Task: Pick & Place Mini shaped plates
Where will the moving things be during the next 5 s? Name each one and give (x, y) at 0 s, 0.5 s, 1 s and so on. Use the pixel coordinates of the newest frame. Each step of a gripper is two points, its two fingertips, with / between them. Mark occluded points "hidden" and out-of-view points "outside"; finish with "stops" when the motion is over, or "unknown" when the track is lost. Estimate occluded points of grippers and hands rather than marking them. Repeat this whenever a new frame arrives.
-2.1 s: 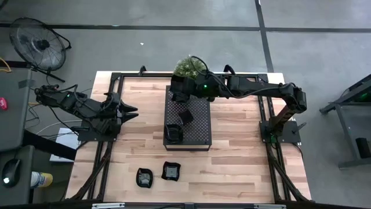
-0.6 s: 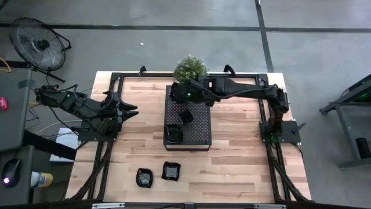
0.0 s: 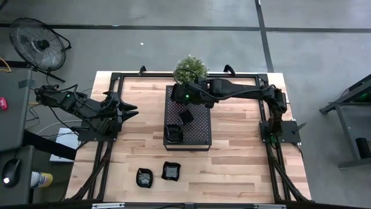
robot's left gripper: (138, 108)/(139, 113) (138, 108)/(139, 113) (138, 108)/(139, 113) (138, 108)/(139, 113) (138, 111)/(139, 116) (141, 129)/(141, 133) (140, 148)/(142, 152) (133, 160)/(136, 163) (132, 173)/(136, 174) (134, 175)/(139, 176) (136, 175)/(141, 176)
robot's right gripper: (188, 97)/(188, 97) (188, 97)/(188, 97) (188, 97)/(189, 97) (186, 97)/(188, 97) (191, 96)/(193, 95) (215, 103)/(217, 102) (227, 116)/(229, 114) (227, 129)/(229, 127) (223, 137)/(225, 135) (223, 140)/(224, 138) (223, 140)/(224, 139)

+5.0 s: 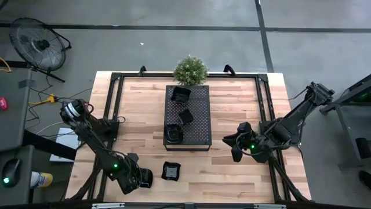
black rounded mini plate: (144, 178) (144, 178) (144, 179) (145, 172) (149, 168) (154, 160) (162, 142) (171, 131) stops
robot's left gripper: (136, 175)/(141, 176) (137, 175)/(140, 176) (138, 177)/(138, 177) (138, 169)/(138, 169) (141, 164)/(141, 164) (144, 161)/(144, 161) (154, 139)/(154, 139) (163, 128)/(163, 128) (166, 128)/(166, 128) (165, 131)/(165, 131) (165, 131)/(165, 131)
robot's right gripper: (223, 140)/(224, 139) (223, 141)/(224, 140) (224, 145)/(225, 143) (230, 146)/(231, 144) (230, 145)/(231, 143) (230, 143)/(231, 141) stops

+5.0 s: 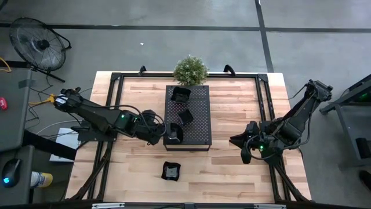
robot's left gripper: (165, 131)/(165, 131) (164, 129)/(167, 129) (168, 126)/(172, 126) (167, 127)/(170, 127) (162, 123)/(165, 123) (154, 147)/(157, 149) (158, 164)/(162, 165) (158, 169)/(162, 171) (161, 169)/(165, 171) stops

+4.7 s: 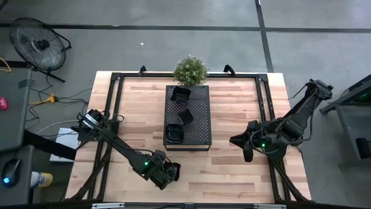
black square mini plate: (171, 171) (171, 171) (171, 171) (170, 173) (169, 175) (167, 176) (163, 174) (160, 172) (159, 172) (157, 167) (162, 153)
robot's left gripper: (162, 169)/(166, 171) (163, 168)/(166, 170) (163, 169)/(166, 170) (164, 170)/(164, 170) (163, 170)/(163, 170) (162, 170)/(162, 170) (157, 167)/(157, 167) (155, 164)/(155, 164) (154, 164)/(154, 164) (153, 162)/(153, 162) (158, 145)/(158, 145)

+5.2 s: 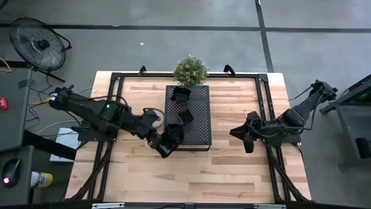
black square mini plate: (165, 145) (166, 128) (174, 110) (179, 93) (179, 92) (181, 92) stops
robot's left gripper: (161, 138)/(161, 138) (162, 122)/(162, 122) (167, 106)/(167, 106) (171, 88)/(171, 88) (173, 86)/(173, 86) (174, 88)/(174, 88) (175, 90)/(175, 90) (174, 91)/(175, 91) (174, 91)/(176, 92) (172, 89)/(175, 90) (168, 77)/(170, 78)
robot's right gripper: (230, 133)/(230, 131) (229, 132)/(230, 130) (229, 132)/(230, 130) (229, 132)/(230, 130) (229, 128)/(230, 127) (229, 127)/(230, 126) (229, 128)/(230, 126) (229, 128)/(230, 126) (229, 128)/(230, 126) (232, 123)/(232, 122) (237, 112)/(237, 111)

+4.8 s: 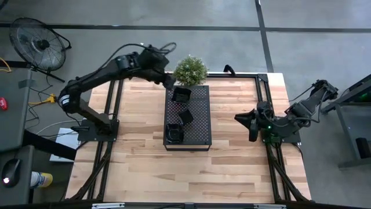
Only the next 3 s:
robot's left gripper: (173, 80)/(175, 81) (156, 82)/(157, 84) (145, 103)/(144, 104) (148, 109)/(147, 110) stops
robot's right gripper: (234, 118)/(235, 117) (245, 99)/(246, 98) (242, 102)/(243, 101) (238, 106)/(238, 104) (236, 106)/(236, 104) (243, 104)/(243, 102) (239, 104)/(240, 102)

